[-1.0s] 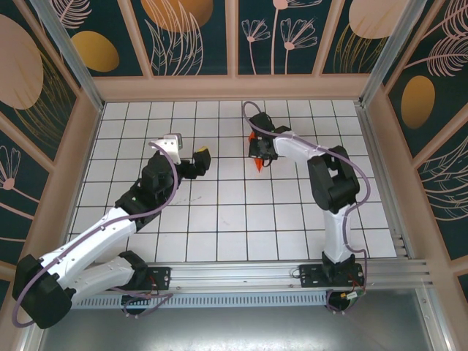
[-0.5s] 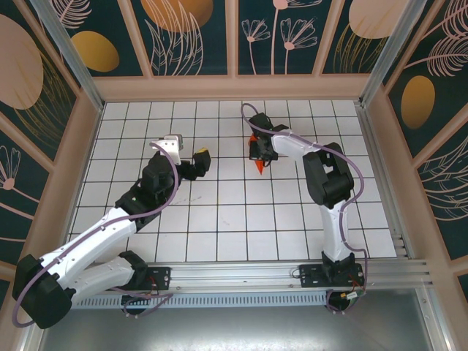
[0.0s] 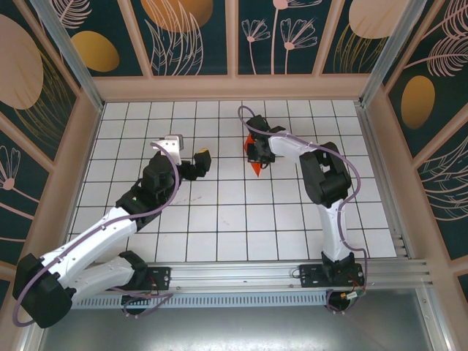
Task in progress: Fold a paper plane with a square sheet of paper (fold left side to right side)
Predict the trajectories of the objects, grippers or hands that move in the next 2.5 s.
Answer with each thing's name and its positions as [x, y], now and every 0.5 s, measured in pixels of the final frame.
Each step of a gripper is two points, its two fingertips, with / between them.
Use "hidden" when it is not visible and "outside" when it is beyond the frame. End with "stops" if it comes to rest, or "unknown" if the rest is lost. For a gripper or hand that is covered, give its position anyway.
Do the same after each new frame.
robot's left gripper: [178, 149]/[204, 150] [175, 150]/[202, 150] [147, 147]/[173, 140] [115, 163]/[142, 150] [116, 169]/[143, 159] [122, 166]/[149, 160]
robot's right gripper: [255, 159]/[258, 159] [255, 158]/[261, 159] [266, 141]/[281, 142] [328, 157]/[352, 168] [327, 158]/[351, 168] [320, 158]/[344, 164]

